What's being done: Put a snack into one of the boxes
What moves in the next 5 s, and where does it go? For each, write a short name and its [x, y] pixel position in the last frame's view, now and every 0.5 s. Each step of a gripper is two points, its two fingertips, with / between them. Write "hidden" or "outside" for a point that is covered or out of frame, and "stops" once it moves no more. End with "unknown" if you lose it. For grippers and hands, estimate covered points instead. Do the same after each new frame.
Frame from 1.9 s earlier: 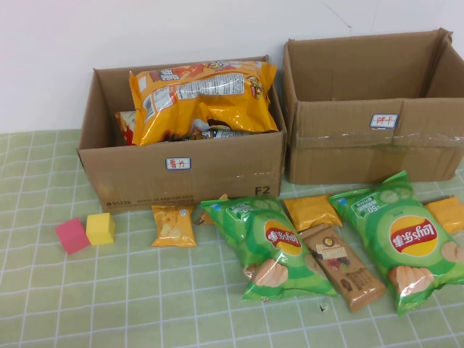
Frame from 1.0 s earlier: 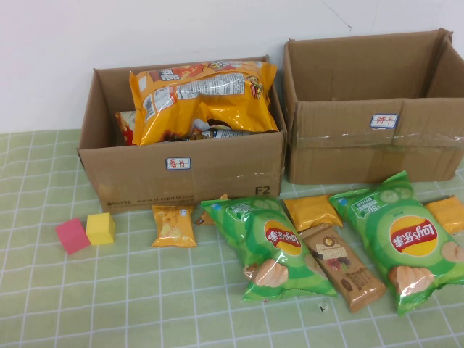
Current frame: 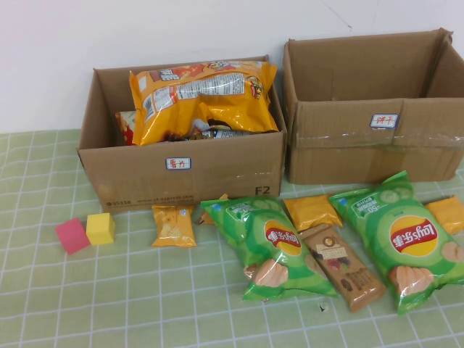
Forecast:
small orange printed snack packet: [173, 225] [173, 225] [173, 225] [173, 225] [173, 225] [172, 226] [170, 228] [195, 237] [311, 66] hidden hidden
left gripper: outside outside outside [98, 274]/[97, 289] [146, 248]/[151, 262] [185, 222]/[201, 234] [163, 223]/[192, 230] [184, 230]/[214, 239] [306, 58]/[326, 74] [338, 46]/[369, 59] [289, 64]/[317, 76]

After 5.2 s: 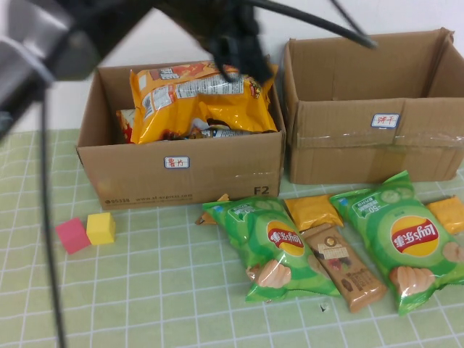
green Lay's chip bag: [406, 240] [406, 240] [390, 231] [372, 220] [348, 206] [239, 134] [131, 62] [110, 65] [103, 80] [101, 86] [101, 86]
green Lay's chip bag: [272, 250] [272, 250] [268, 251] [264, 253] [260, 254] stops
small plain orange packet: [312, 212] [312, 212] [308, 213] [302, 214] [297, 215] stops
brown snack bar packet: [342, 267] [342, 267] [339, 268] [334, 270] [331, 271] stops
left gripper: [250, 65]/[270, 78] [145, 215]/[162, 222] [110, 244]/[121, 272] [87, 254]/[92, 308] [65, 262]/[64, 342] outside outside outside outside outside outside
right gripper: outside [405, 223]/[413, 203] [392, 214]/[402, 200] [377, 204]/[389, 197] [355, 190]/[370, 190] [249, 119]/[263, 121] [142, 49]/[156, 51] [126, 30]/[133, 26] [125, 20]/[123, 8] [182, 54]/[182, 46] [268, 112]/[276, 113]

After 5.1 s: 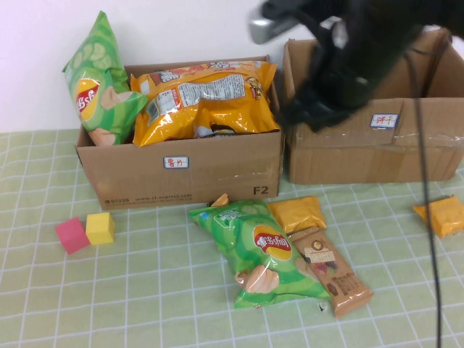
right gripper: [279, 120]/[289, 122] [365, 178]/[373, 183] outside outside outside outside outside outside outside outside outside

